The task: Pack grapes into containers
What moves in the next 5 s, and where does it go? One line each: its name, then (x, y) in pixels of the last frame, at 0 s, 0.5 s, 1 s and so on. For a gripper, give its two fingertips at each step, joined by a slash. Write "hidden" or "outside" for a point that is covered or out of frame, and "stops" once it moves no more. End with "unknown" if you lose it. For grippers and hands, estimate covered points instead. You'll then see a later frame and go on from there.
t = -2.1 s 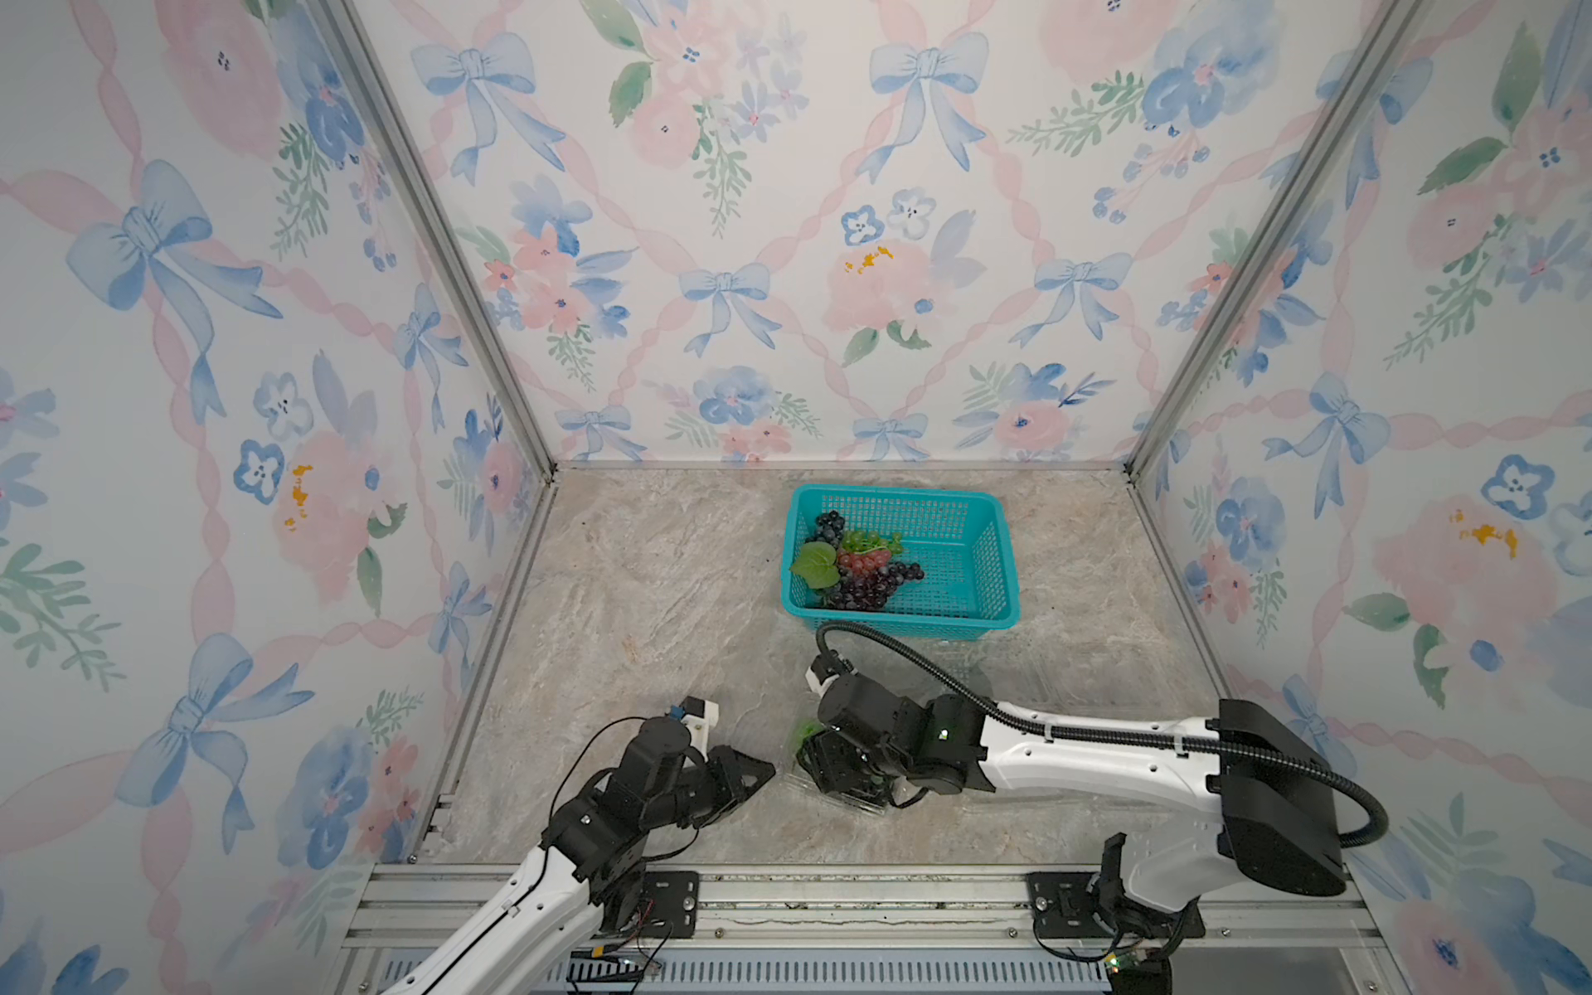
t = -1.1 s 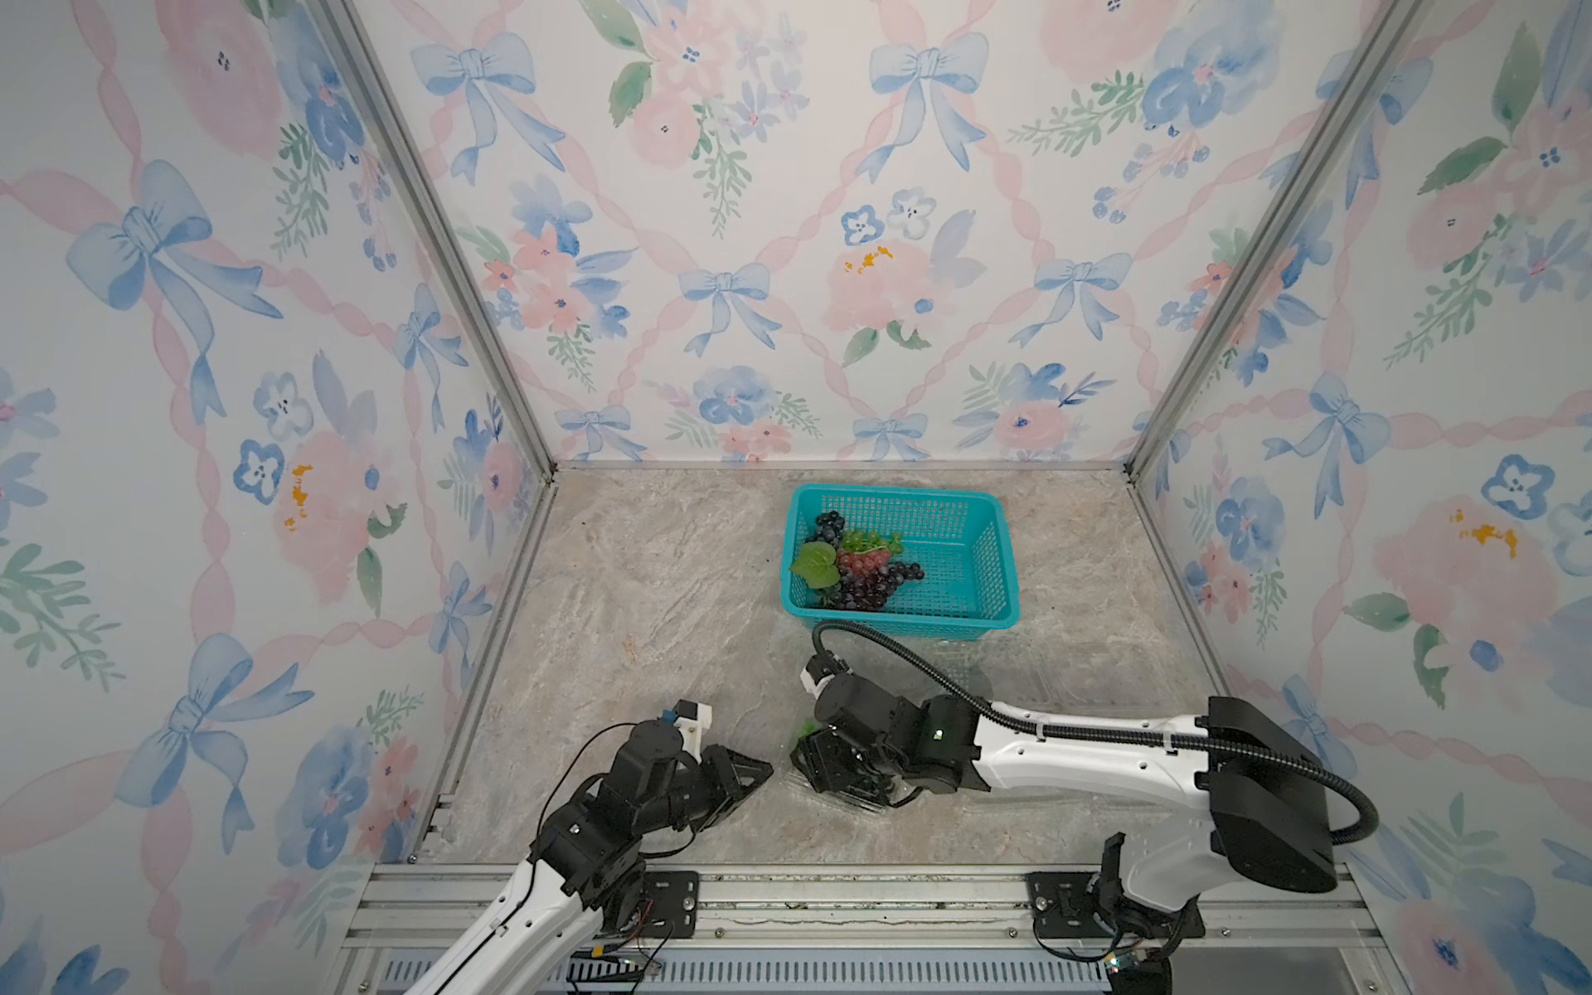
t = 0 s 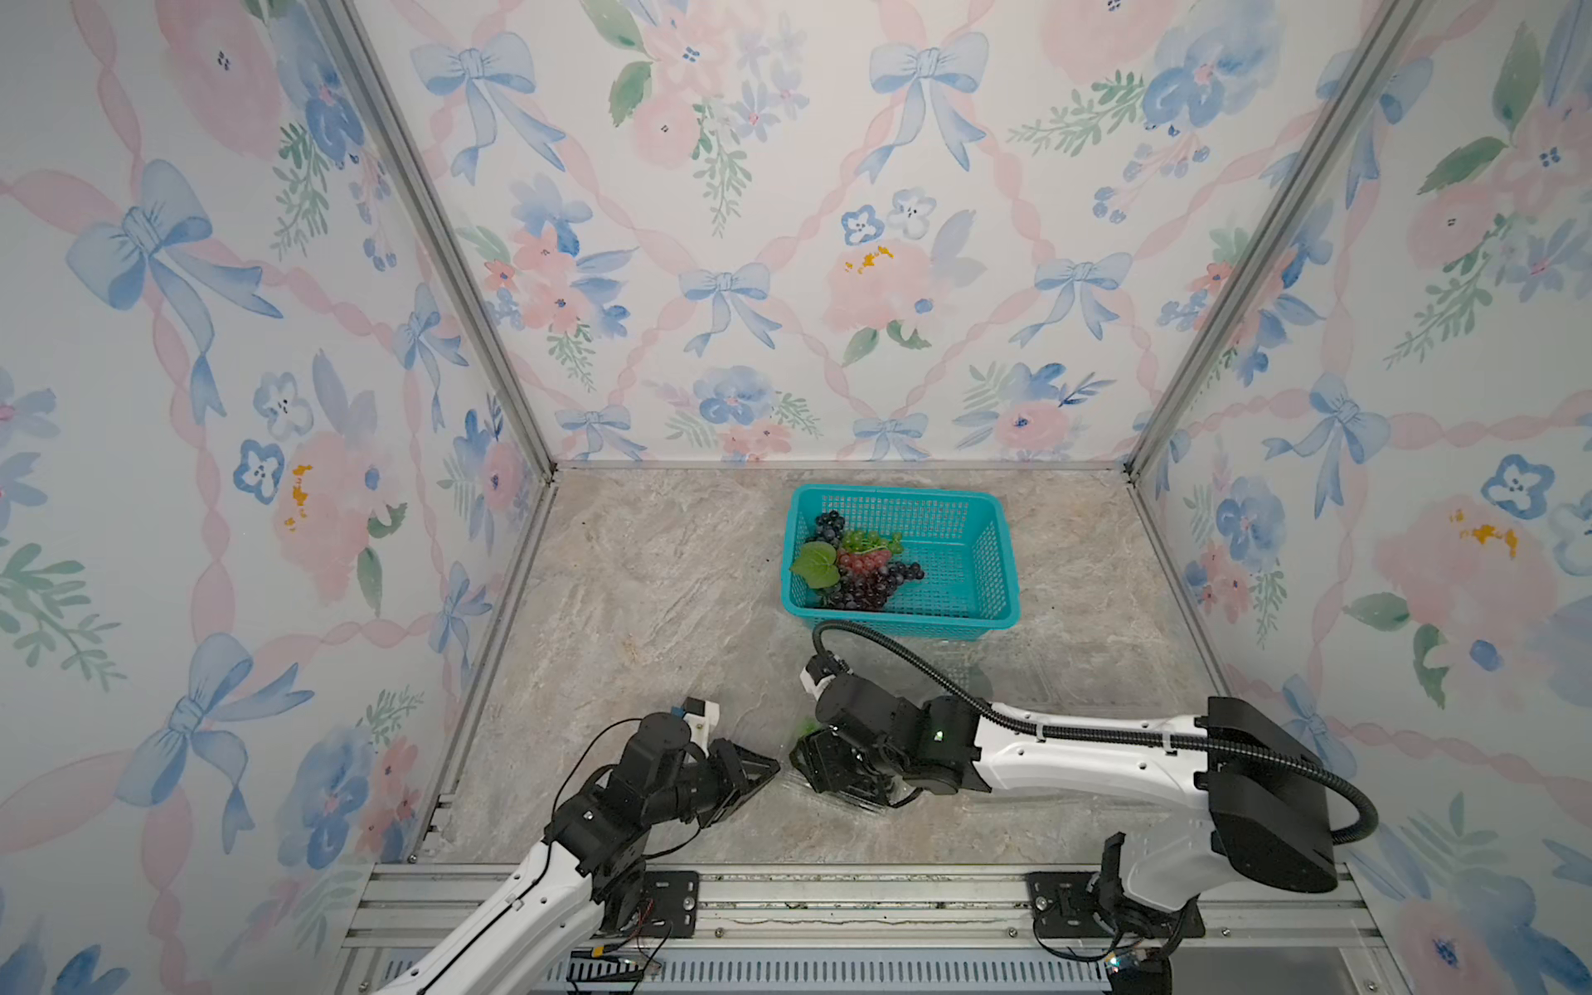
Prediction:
clear clamshell container with green grapes: (848, 759) (848, 759) (848, 759) (848, 759) (848, 759) (848, 759) (848, 759) (853, 754) (857, 752) (836, 739) (762, 701)
robot's left gripper: (772, 775)/(778, 768) (773, 769)/(782, 761) (771, 774)/(780, 767) (770, 776)/(780, 768) (769, 778)/(779, 770) (775, 782)/(783, 774) (783, 774)/(786, 772) (780, 771)/(787, 764) (778, 722)/(795, 709) (764, 663)/(790, 651) (740, 647)/(766, 634)
robot's right gripper: (793, 760)/(830, 742) (792, 760)/(829, 741) (792, 760)/(829, 741) (792, 760)/(829, 741) (792, 760)/(829, 742) (791, 759)/(828, 741) (790, 759)/(827, 742) (805, 760)/(846, 741) (866, 790)/(920, 775) (841, 782)/(891, 781) (774, 701)/(815, 708)

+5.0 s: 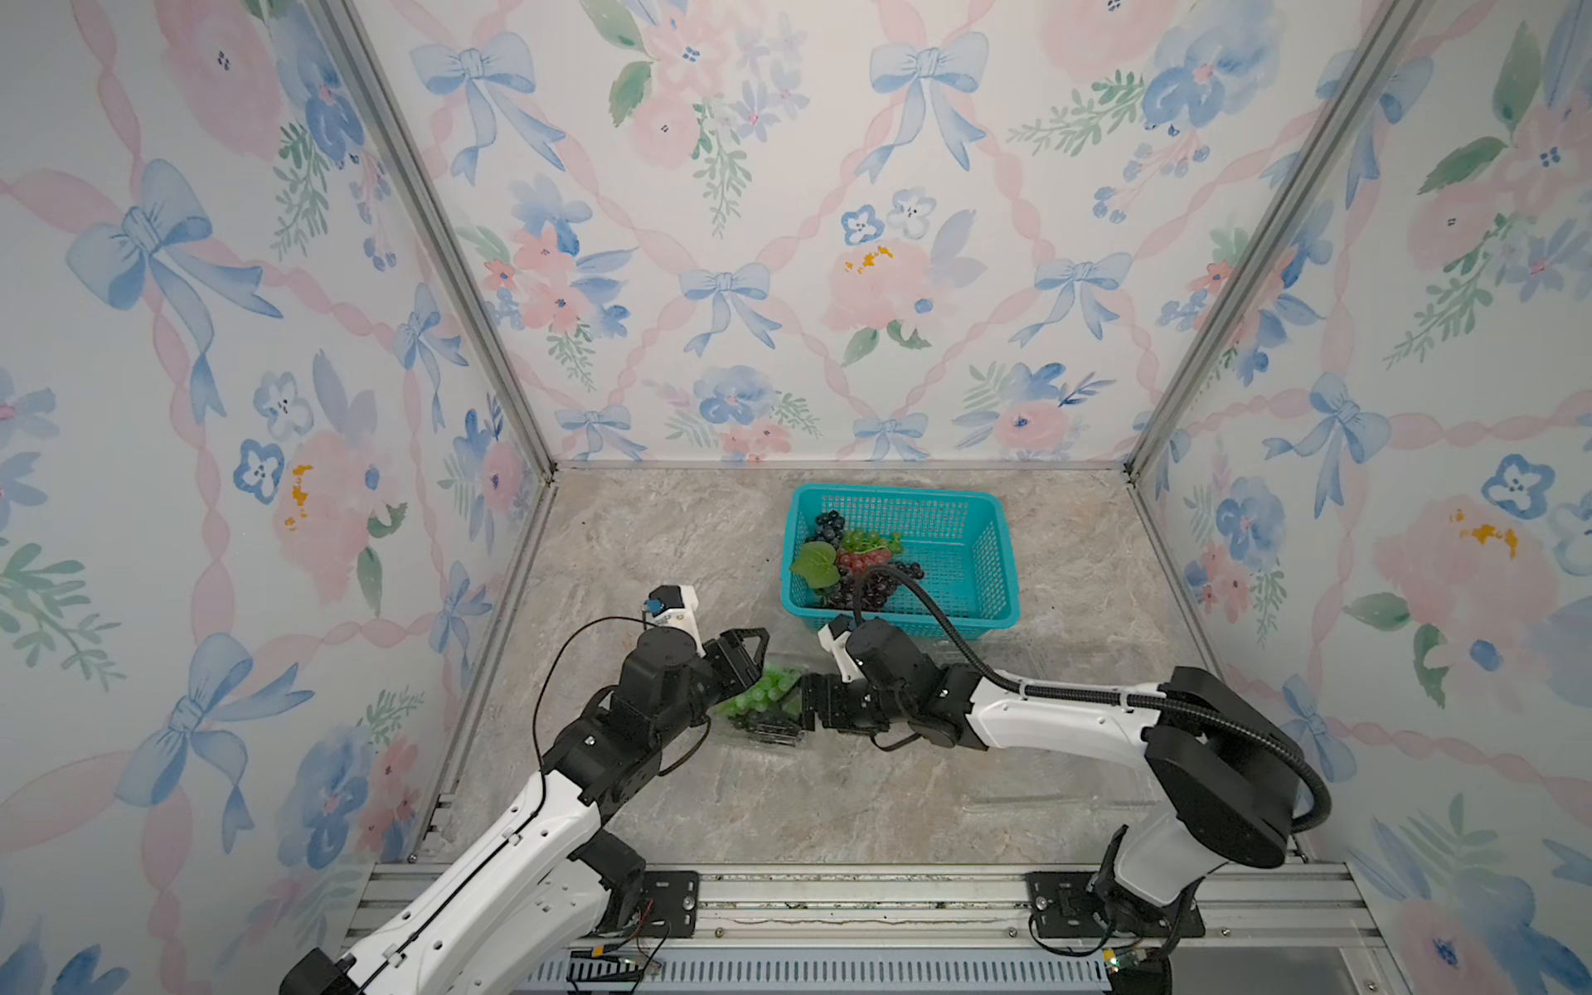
clear clamshell container with green grapes: (764, 701) (747, 689) (749, 687) (749, 687) (739, 684) (715, 685) (689, 686) (667, 690) stops
clear plastic clamshell container: (1017, 721) (1017, 721) (1017, 721) (1017, 721) (1017, 721) (1017, 721) (1017, 721) (1017, 721) (1017, 721) (1014, 721) (983, 718)
robot's left gripper: (740, 647)/(766, 634) (755, 673)/(780, 665) (757, 680)/(782, 674) (755, 679)/(780, 673) (754, 679)/(779, 673) (745, 657)/(772, 650) (694, 613)/(720, 597) (695, 612)/(720, 597) (784, 602)/(815, 595) (807, 593)/(840, 588) (824, 568)/(860, 557)
robot's right gripper: (777, 708)/(818, 714) (801, 704)/(828, 710) (807, 716)/(823, 721) (796, 721)/(808, 725) (792, 717)/(795, 718) (789, 714)/(812, 721) (738, 675)/(761, 679) (717, 680)/(745, 683) (840, 683)/(885, 673) (955, 751)/(1007, 744) (932, 761)/(968, 754)

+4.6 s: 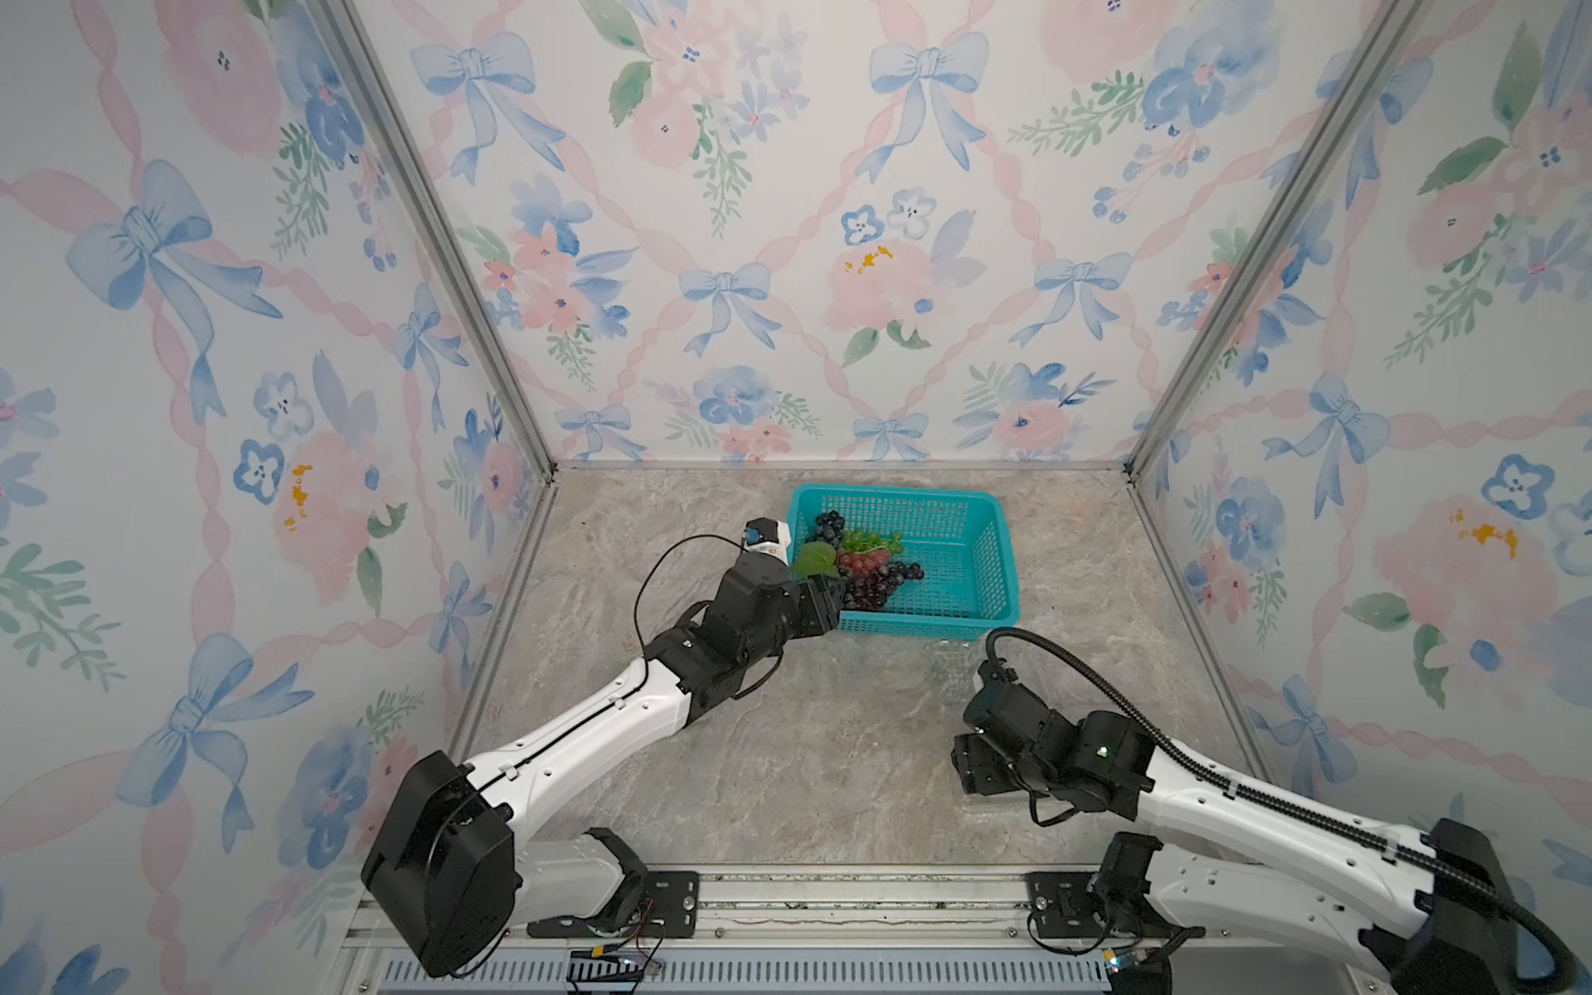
clear plastic clamshell container: (1012, 721) (973, 716) (898, 716) (868, 714) stops
robot's left gripper: (809, 590)/(843, 584) (832, 556)/(867, 543) (841, 527)/(876, 507) (845, 524)/(880, 503) (813, 537)/(851, 521) (771, 550)/(807, 531) (772, 558)/(806, 538) stops
robot's right gripper: (955, 759)/(1004, 751) (918, 757)/(946, 751) (833, 739)/(852, 733) (795, 738)/(821, 729) (841, 710)/(875, 702) (899, 595)/(942, 596) (876, 569)/(912, 572) (863, 553)/(896, 557) (859, 548)/(880, 552) (866, 547)/(868, 548) (883, 501)/(885, 501)

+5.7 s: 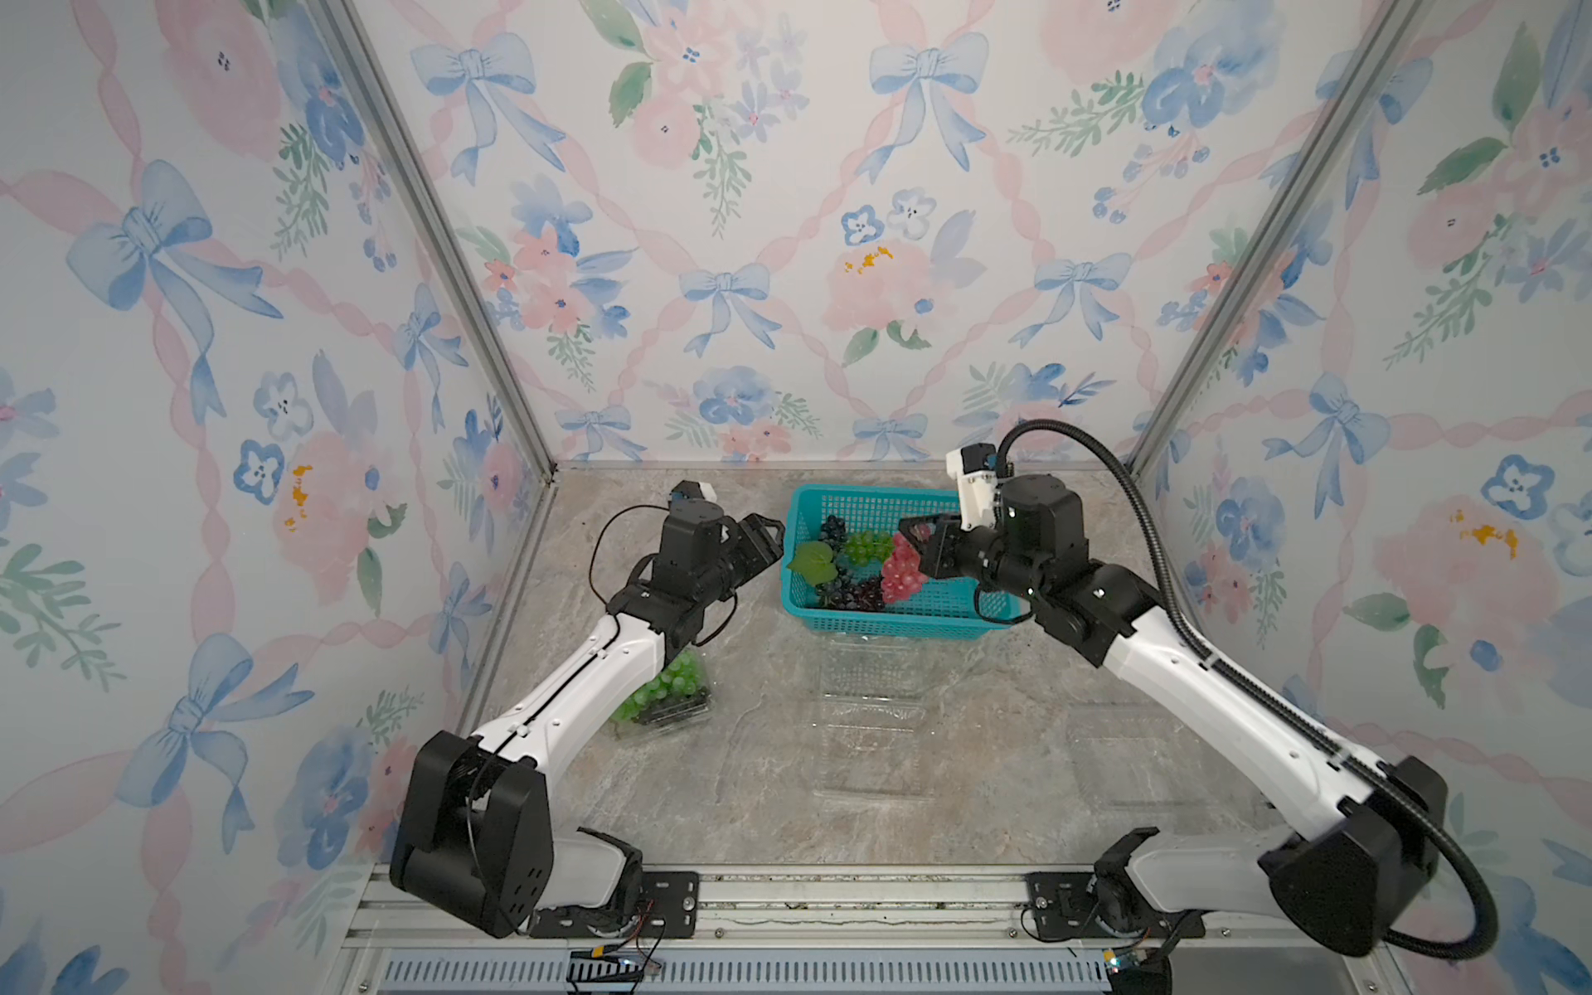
red grape bunch: (903, 567) (885, 624) (866, 682) (848, 739) (861, 749) (873, 760) (878, 762) (878, 758) stops
robot's left gripper: (752, 548)/(781, 526) (748, 550)/(778, 530) (744, 564)/(775, 544) (743, 562)/(774, 543) (743, 564)/(774, 545) (744, 564)/(775, 545) (746, 566)/(777, 547) (782, 657)/(806, 653) (837, 703)/(861, 714) (854, 724)/(883, 740) (871, 713)/(902, 731)
robot's right gripper: (902, 524)/(904, 524) (870, 667)/(871, 666) (842, 705)/(843, 705) (833, 702)/(834, 701) (835, 710)/(836, 710) (880, 724)/(894, 721) (882, 730)/(919, 725) (878, 718)/(922, 725) (872, 696)/(908, 713) (871, 675)/(897, 702) (878, 672)/(894, 705)

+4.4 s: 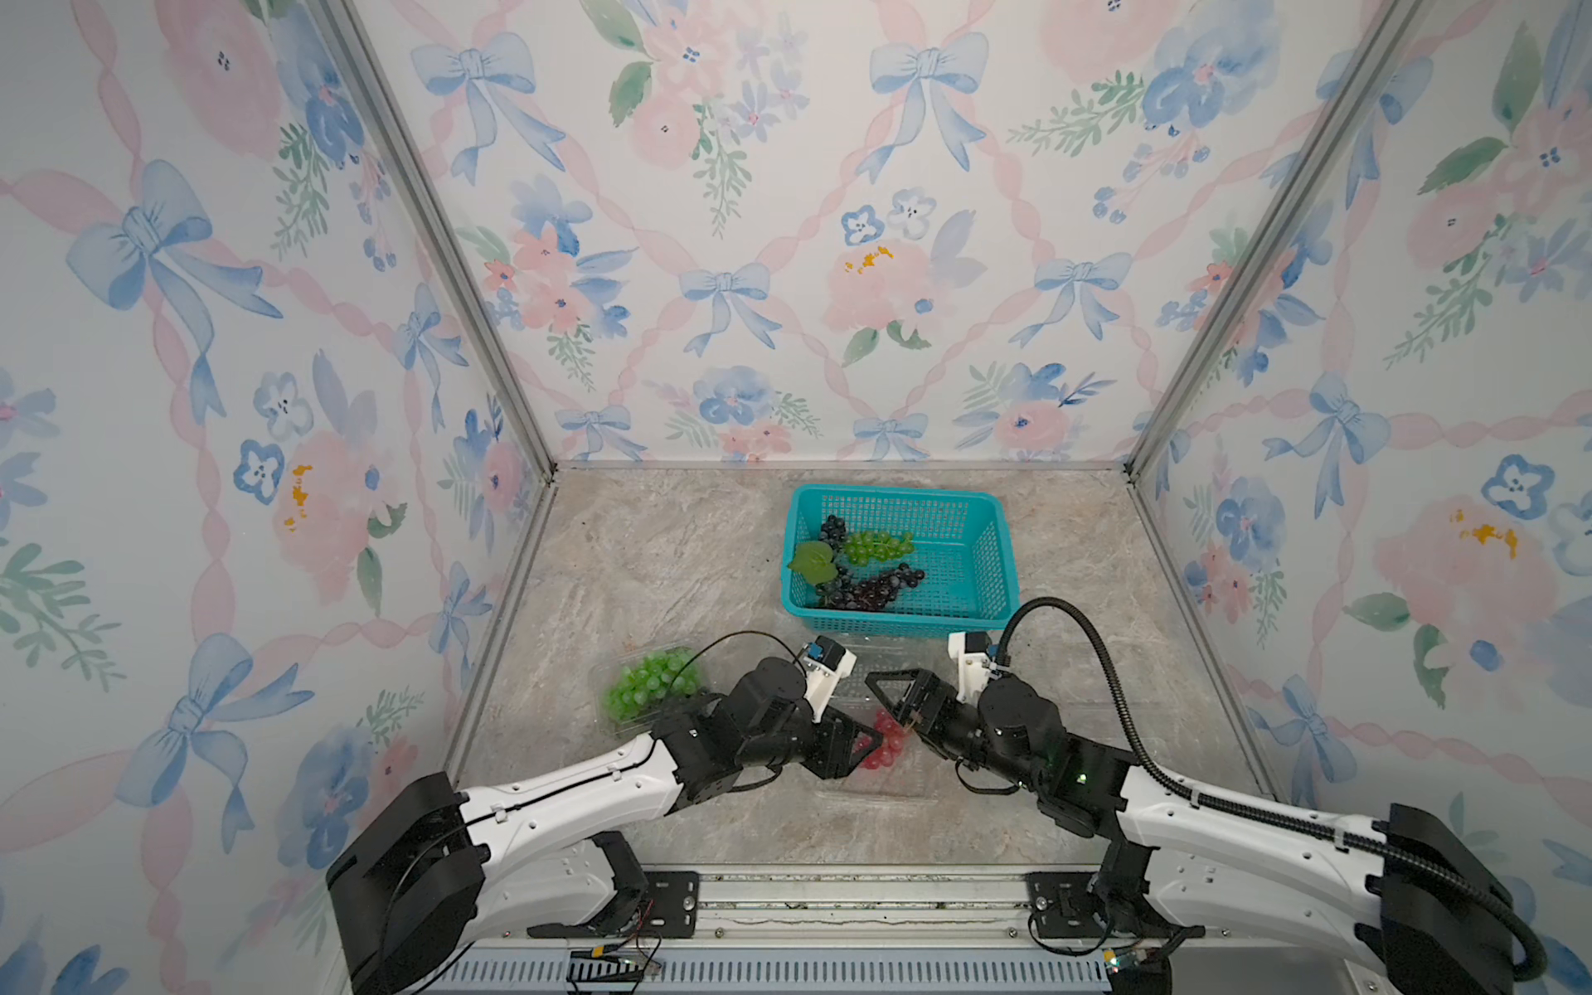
robot's left gripper: (853, 724)/(881, 740) (868, 714)/(898, 731) (885, 716)/(909, 728) (894, 715)/(899, 717) (897, 714)/(900, 715) (894, 718)/(898, 719) (888, 715)/(892, 716) (905, 724)/(909, 726) (900, 713)/(927, 722) (851, 653)/(879, 652) (794, 691)/(825, 682)
robot's right gripper: (870, 678)/(898, 703) (878, 674)/(895, 705) (877, 672)/(893, 704) (875, 674)/(893, 705) (874, 673)/(894, 704) (869, 676)/(889, 708) (911, 666)/(931, 695) (940, 671)/(963, 700) (942, 678)/(973, 706) (927, 646)/(972, 666) (897, 537)/(939, 546)

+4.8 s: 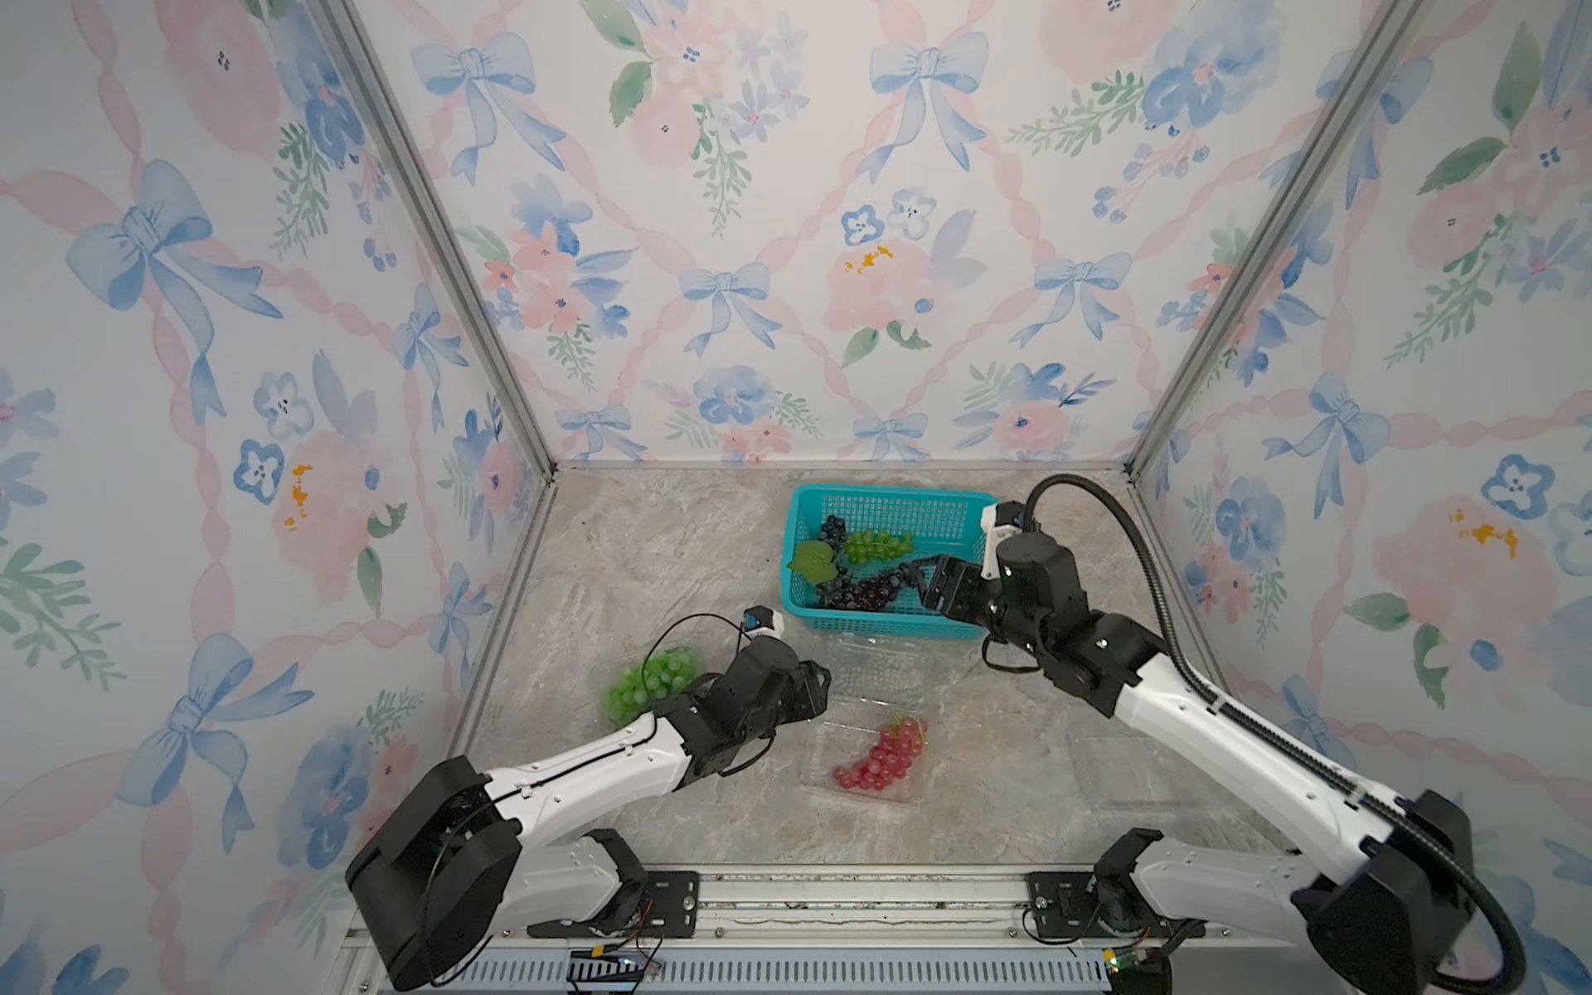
dark grape bunch with green leaf: (823, 552) (823, 552) (823, 552) (823, 552) (823, 555) (831, 555) (850, 545) (866, 563) (878, 662) (861, 702) (853, 731)
robot's left gripper: (799, 683)/(830, 676) (797, 706)/(827, 695) (812, 726)/(842, 715) (830, 729)/(861, 719) (824, 732)/(856, 722) (812, 723)/(842, 711) (795, 698)/(824, 683) (782, 668)/(812, 653) (771, 645)/(801, 628) (771, 631)/(800, 614) (771, 632)/(800, 614)
robot's right gripper: (916, 565)/(961, 578) (848, 548)/(887, 552) (824, 575)/(846, 575) (816, 580)/(843, 580) (819, 580)/(828, 580) (841, 570)/(843, 570) (861, 545)/(863, 545) (885, 541)/(887, 541) (898, 654)/(900, 654) (884, 738)/(885, 737) (873, 724)/(874, 723)

